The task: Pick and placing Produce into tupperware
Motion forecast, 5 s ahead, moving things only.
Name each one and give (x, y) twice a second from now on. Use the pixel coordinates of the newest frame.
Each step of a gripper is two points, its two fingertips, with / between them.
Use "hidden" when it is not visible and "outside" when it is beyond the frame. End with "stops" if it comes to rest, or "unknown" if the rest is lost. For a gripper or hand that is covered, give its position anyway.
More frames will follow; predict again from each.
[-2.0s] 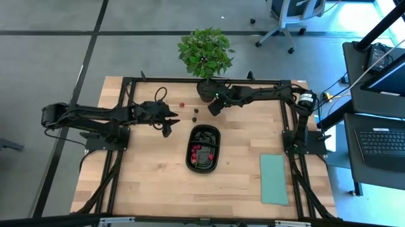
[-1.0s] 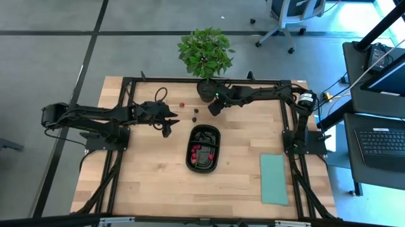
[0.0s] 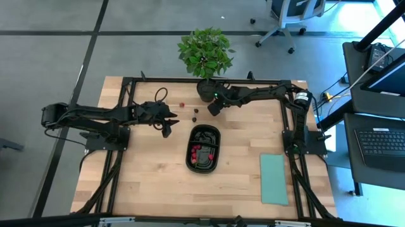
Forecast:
red strawberry: hidden hidden hidden (209, 133) (204, 154) (204, 155) stops
robot's left gripper: (177, 116)/(179, 121) (177, 116)/(179, 121) (177, 116)/(179, 121) (177, 116)/(179, 121) (177, 116)/(179, 121) (177, 116)/(179, 121) (177, 116)/(179, 121) (177, 116)/(179, 121) (176, 112)/(178, 116) (173, 103)/(177, 106) (175, 101)/(178, 104)
robot's right gripper: (217, 103)/(220, 101) (219, 102)/(219, 102) (222, 107)/(222, 107) (213, 131)/(213, 131) (207, 152)/(207, 152) (207, 154)/(207, 154) (207, 155)/(207, 153) (205, 153)/(207, 146) (219, 129)/(222, 122) (221, 123)/(225, 116) (235, 117)/(240, 111)

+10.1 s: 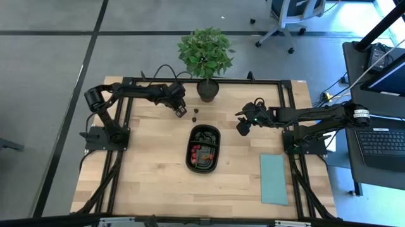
red strawberry: hidden (192, 117) (196, 143) (197, 152) (199, 153) stops
robot's left gripper: (179, 105)/(179, 105) (189, 119)/(189, 119) (193, 143)/(193, 143) (194, 153)/(194, 153) (196, 152)/(196, 152) (195, 150)/(195, 153) (190, 131)/(190, 135) (185, 111)/(185, 115) (187, 106)/(187, 112) (186, 100)/(187, 109) (186, 100)/(187, 109)
robot's right gripper: (238, 119)/(243, 114) (238, 119)/(243, 114) (238, 119)/(243, 114) (238, 119)/(243, 114) (238, 119)/(243, 114) (238, 119)/(243, 114) (238, 119)/(243, 114) (238, 119)/(243, 114) (236, 117)/(241, 112) (232, 112)/(236, 107) (232, 111)/(236, 105)

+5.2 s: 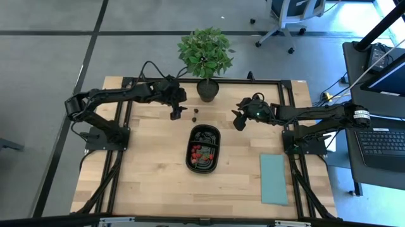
robot's left gripper: (186, 100)/(187, 109) (192, 104)/(193, 112) (198, 104)/(198, 112) (197, 108)/(197, 116) (196, 111)/(196, 118) (196, 112)/(196, 117) (195, 111)/(195, 115) (201, 108)/(201, 112) (205, 122)/(205, 126) (206, 134)/(206, 137) (207, 134)/(206, 138)

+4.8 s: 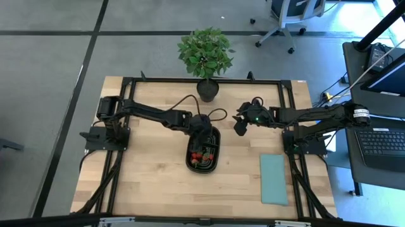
robot's left gripper: (207, 136)/(206, 140) (206, 129)/(206, 133) (206, 127)/(206, 134) (195, 115)/(195, 122) (190, 112)/(188, 119) (194, 118)/(191, 124) (194, 120)/(191, 126) (195, 122)/(192, 128) (197, 123)/(194, 129) (195, 125)/(193, 131) (193, 129)/(193, 129)

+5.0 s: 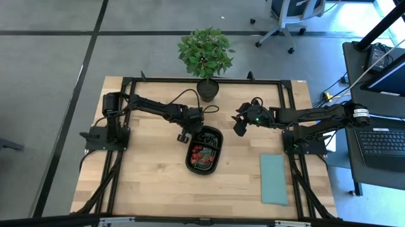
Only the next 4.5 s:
robot's left gripper: (193, 129)/(193, 129) (190, 120)/(190, 120) (192, 118)/(192, 118) (197, 128)/(197, 128) (201, 133)/(201, 133) (200, 138)/(200, 138) (198, 138)/(198, 139) (200, 131)/(199, 135) (190, 110)/(190, 115) (196, 95)/(196, 99)

